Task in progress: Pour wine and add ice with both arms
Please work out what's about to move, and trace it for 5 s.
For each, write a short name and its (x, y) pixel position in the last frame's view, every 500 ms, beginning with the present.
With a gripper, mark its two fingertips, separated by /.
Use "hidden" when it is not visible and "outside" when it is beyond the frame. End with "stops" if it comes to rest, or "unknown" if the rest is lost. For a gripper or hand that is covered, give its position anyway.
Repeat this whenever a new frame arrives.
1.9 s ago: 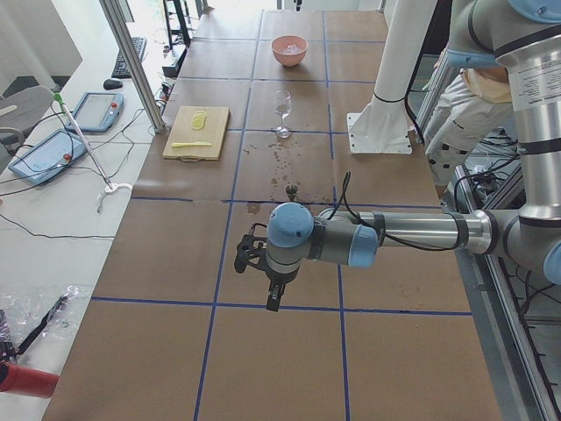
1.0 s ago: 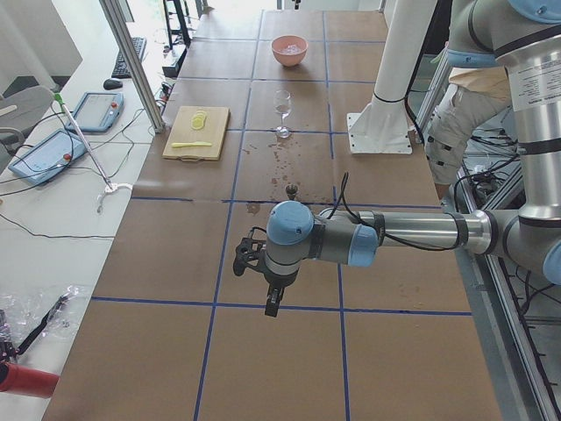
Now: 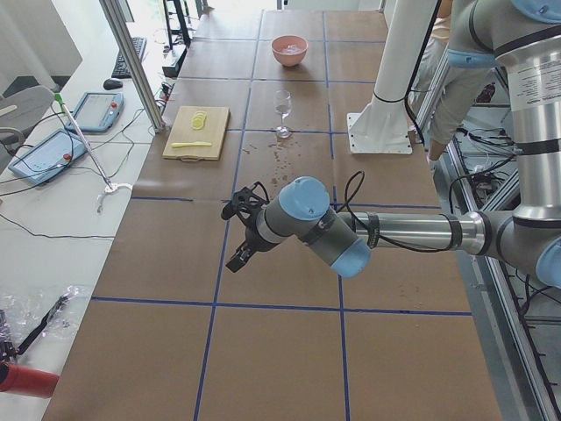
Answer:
robot's left gripper: (231, 264)/(251, 240) (225, 233)/(248, 212) (235, 206)/(254, 185) (244, 198)/(260, 177) (257, 195)/(269, 175) (268, 194)/(277, 174) (281, 195)/(289, 176) (285, 197)/(292, 179) (285, 205)/(292, 188) (286, 210)/(292, 194) (288, 206)/(292, 195)

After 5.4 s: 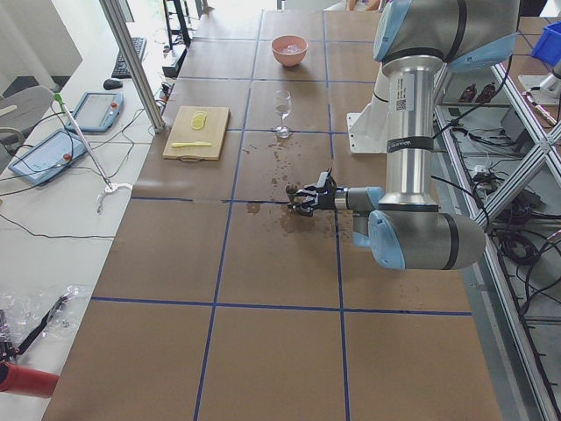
steel jigger: (291, 197) (291, 197) (291, 196) (291, 188) (290, 173) (289, 158) (283, 141) (281, 121) (280, 112) (278, 109) (276, 105)
robot's left gripper: (288, 206)/(292, 195) (288, 203)/(291, 197) (288, 201)/(290, 197) (288, 199)/(290, 195) (288, 182)/(290, 179) (285, 162)/(287, 158) (278, 146)/(281, 143) (276, 124)/(279, 122) (279, 108)/(282, 105) (275, 106)/(278, 105) (271, 110)/(274, 109)

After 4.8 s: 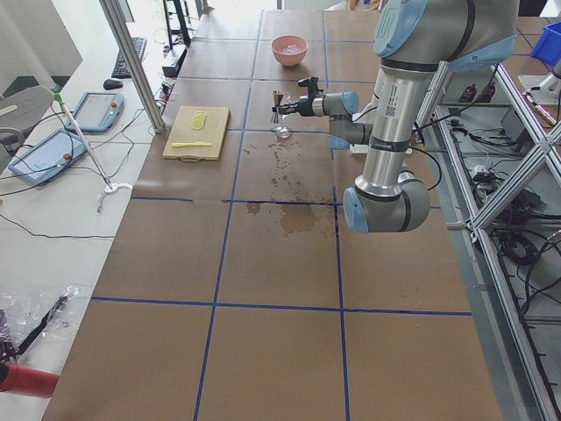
steel jigger: (277, 107) (274, 101) (273, 99) (272, 98) (272, 95) (272, 92) (273, 91) (274, 89) (274, 87) stops
robot's left gripper: (273, 110)/(276, 109) (269, 105)/(272, 105) (269, 100)/(272, 101) (268, 99)/(270, 102) (267, 95)/(269, 98) (267, 93)/(268, 97) (266, 92)/(268, 96) (268, 91)/(269, 95) (269, 88)/(270, 93) (272, 83)/(273, 87) (274, 84)/(275, 87)

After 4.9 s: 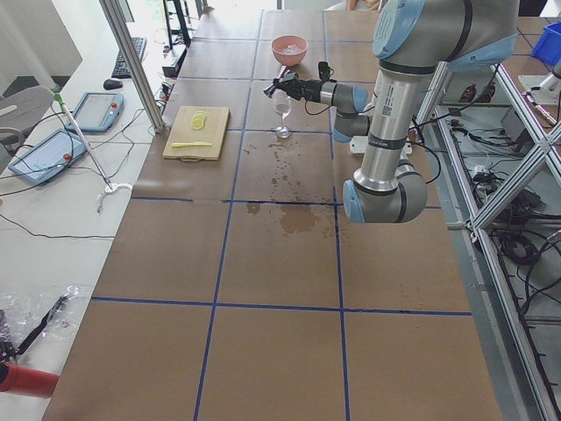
steel jigger: (276, 82) (278, 97) (280, 117) (284, 145) (290, 162) (294, 176) (293, 187) (293, 197) (291, 199) (289, 195) (288, 194)
robot's left gripper: (274, 83)/(275, 86) (274, 94)/(275, 97) (276, 117)/(277, 120) (280, 144)/(282, 146) (288, 164)/(291, 164) (289, 182)/(292, 180) (288, 199)/(291, 195) (289, 202)/(292, 198) (287, 204)/(290, 200) (285, 197)/(287, 193) (285, 197)/(288, 193)

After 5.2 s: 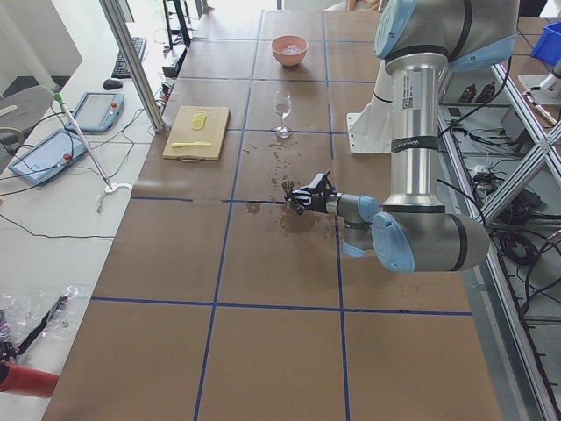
robot's left gripper: (285, 198)/(288, 194) (286, 200)/(289, 196) (287, 201)/(289, 197) (287, 201)/(290, 198) (287, 201)/(290, 198) (287, 201)/(290, 197) (286, 202)/(291, 195) (282, 200)/(293, 184) (279, 189)/(290, 172) (253, 181)/(267, 166) (208, 189)/(226, 176)

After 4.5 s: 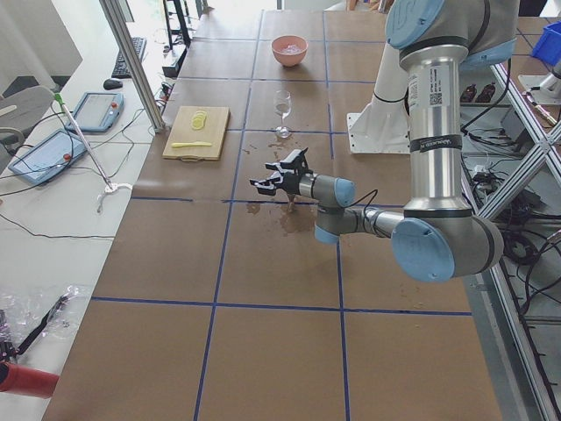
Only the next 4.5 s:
robot's left gripper: (250, 181)/(265, 167) (206, 189)/(223, 177) (185, 220)/(204, 204) (194, 267)/(209, 244) (233, 311)/(245, 281) (260, 314)/(268, 282) (258, 309)/(266, 277) (257, 306)/(265, 275) stops
robot's right gripper: outside outside outside outside outside outside (289, 13)/(286, 7) (290, 36)/(288, 28) (292, 48)/(289, 41) (294, 53)/(292, 47)

